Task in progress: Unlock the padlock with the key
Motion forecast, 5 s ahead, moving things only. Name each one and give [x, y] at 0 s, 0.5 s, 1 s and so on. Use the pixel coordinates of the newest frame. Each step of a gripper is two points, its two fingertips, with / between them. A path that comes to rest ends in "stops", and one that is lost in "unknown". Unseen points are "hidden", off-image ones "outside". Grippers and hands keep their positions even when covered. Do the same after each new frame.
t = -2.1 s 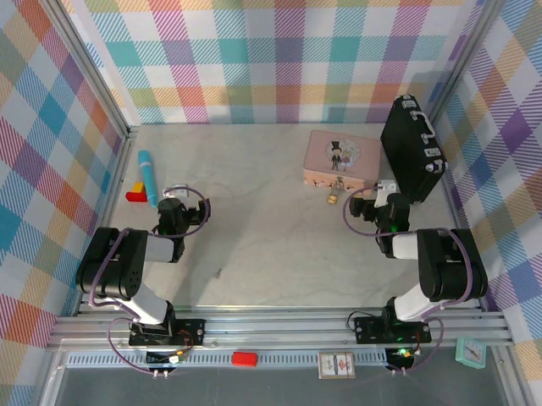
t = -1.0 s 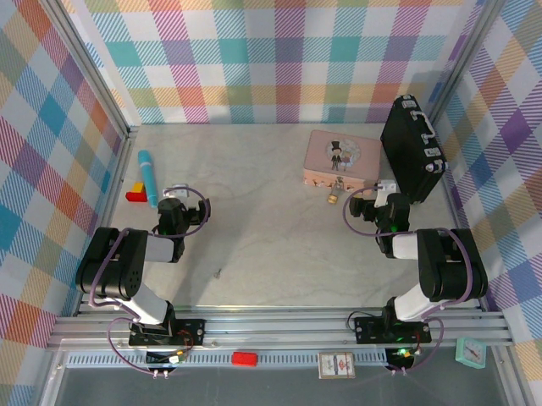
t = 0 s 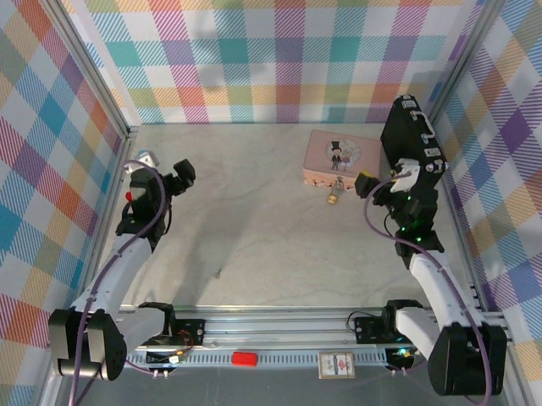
robot's left gripper: [156, 178]/[183, 164] [167, 219]/[189, 200] [185, 250]/[214, 238] [198, 276]/[228, 270] [213, 279]/[237, 274] [216, 278]/[236, 276] [224, 268]/[237, 267] [218, 262]/[230, 260] stops
robot's right gripper: [363, 172]/[390, 173] [360, 188]/[381, 201] [298, 225]/[325, 232] [290, 232]/[318, 239] [291, 237]/[318, 245] [292, 238]/[319, 246] [293, 240]/[320, 247] [293, 241]/[320, 249] stops

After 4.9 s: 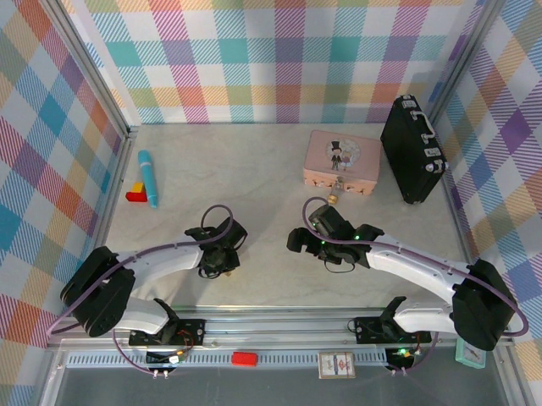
small silver key: [228, 273] hidden hidden hidden hidden [247, 236] [248, 229] [250, 226] hidden hidden hidden
robot's left gripper: [224, 265]/[227, 264] [220, 271]/[229, 269] [223, 272]/[226, 272] [228, 267]/[228, 267] [229, 258]/[229, 258] [241, 241]/[241, 241] [244, 226]/[244, 226] [246, 225]/[246, 225] [251, 205]/[252, 205] [256, 214]/[256, 214] [260, 220]/[260, 220]
robot's right gripper: [292, 244]/[320, 252] [290, 245]/[317, 253] [290, 246]/[317, 254] [289, 246]/[316, 254] [286, 246]/[313, 254] [273, 234]/[288, 247] [262, 224]/[269, 232] [255, 227]/[260, 232] [269, 228]/[287, 219] [275, 249]/[286, 228] [271, 234]/[277, 222]

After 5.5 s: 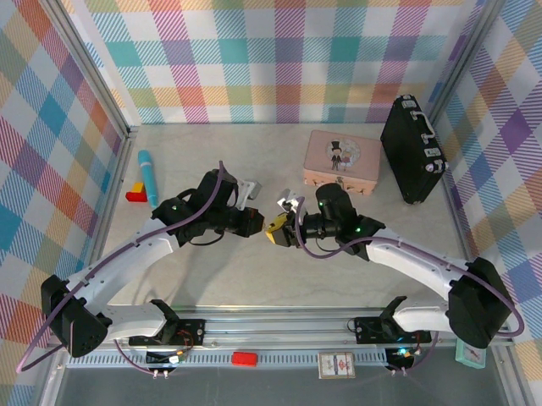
robot's left gripper: [263, 223]/[263, 223] [264, 225]/[265, 225] [265, 225]/[266, 225] [265, 225]/[265, 225] [266, 223]/[266, 223] [269, 225]/[270, 225] [269, 224]/[269, 224] [241, 210]/[255, 214] [254, 214]/[263, 221] [265, 218]/[268, 222] [269, 222]/[270, 224]
robot's right gripper: [267, 233]/[269, 227] [265, 235]/[266, 231] [264, 235]/[267, 229] [265, 231]/[268, 226] [265, 230]/[268, 225] [269, 232]/[272, 226] [270, 230]/[271, 229] [270, 220]/[270, 220] [274, 213]/[274, 213] [273, 220]/[273, 220] [272, 219]/[272, 219]

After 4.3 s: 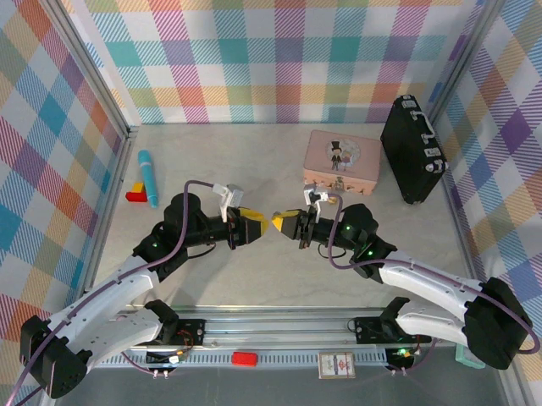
small silver key: [274, 219] [273, 219] [272, 217] [271, 217] [271, 222] hidden hidden [285, 282] [285, 281] [285, 281] [284, 277]
robot's left gripper: [262, 217]/[268, 222] [268, 221]/[270, 224] [269, 222]/[269, 222] [269, 222]/[269, 222] [260, 218]/[264, 222] [243, 216]/[253, 220] [203, 218]/[219, 218] [192, 217]/[210, 216] stops
robot's right gripper: [274, 219]/[274, 218] [272, 220]/[273, 219] [271, 218]/[271, 218] [271, 218]/[271, 218] [271, 233]/[271, 232] [270, 226]/[270, 226] [283, 275]/[283, 274] [284, 282]/[288, 278] [277, 278]/[285, 272] [278, 278]/[285, 273] [281, 273]/[282, 273]

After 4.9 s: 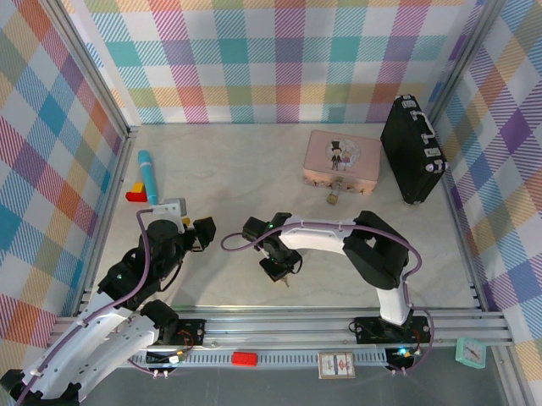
small silver key: [285, 282] [278, 259] [270, 237] [264, 219] stops
robot's left gripper: [189, 219]/[209, 218] [200, 223]/[220, 222] [238, 228]/[253, 231] [261, 220]/[268, 227] [266, 224]/[269, 230] [266, 227]/[267, 230] [265, 226]/[266, 229] [259, 223]/[265, 229] [265, 227]/[269, 232] [267, 227]/[267, 228] [266, 226]/[266, 226]
robot's right gripper: [281, 275]/[282, 274] [279, 259]/[279, 259] [270, 225]/[271, 224] [263, 214]/[264, 214] [260, 213]/[260, 213] [263, 217]/[263, 217] [264, 216]/[265, 215] [264, 216]/[265, 216] [262, 214]/[262, 214] [263, 213]/[263, 213] [266, 211]/[266, 211]

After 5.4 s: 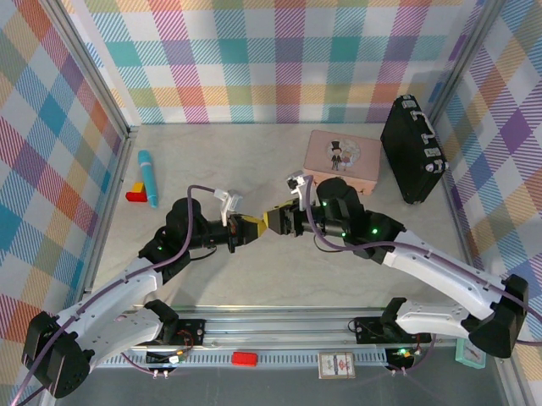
small silver key: [265, 221] [284, 222] [281, 204] [282, 238] [284, 241] [285, 244] [285, 244] [285, 241] [286, 234] [287, 228] [311, 223]
robot's left gripper: [266, 225]/[266, 225] [283, 228]/[283, 228] [277, 211]/[277, 211] [273, 241]/[273, 241] [275, 248]/[275, 248] [275, 250]/[275, 250] [275, 250]/[275, 250] [274, 250]/[274, 250] [275, 230]/[277, 242] [256, 203]/[266, 214] [238, 210]/[256, 216]
robot's right gripper: [265, 214]/[274, 209] [289, 238]/[298, 221] [302, 237]/[313, 221] [290, 247]/[293, 232] [289, 251]/[289, 238] [285, 253]/[285, 244] [283, 248]/[283, 245] [283, 247]/[283, 246] [283, 241]/[283, 241] [292, 228]/[292, 227] [318, 224]/[318, 224]

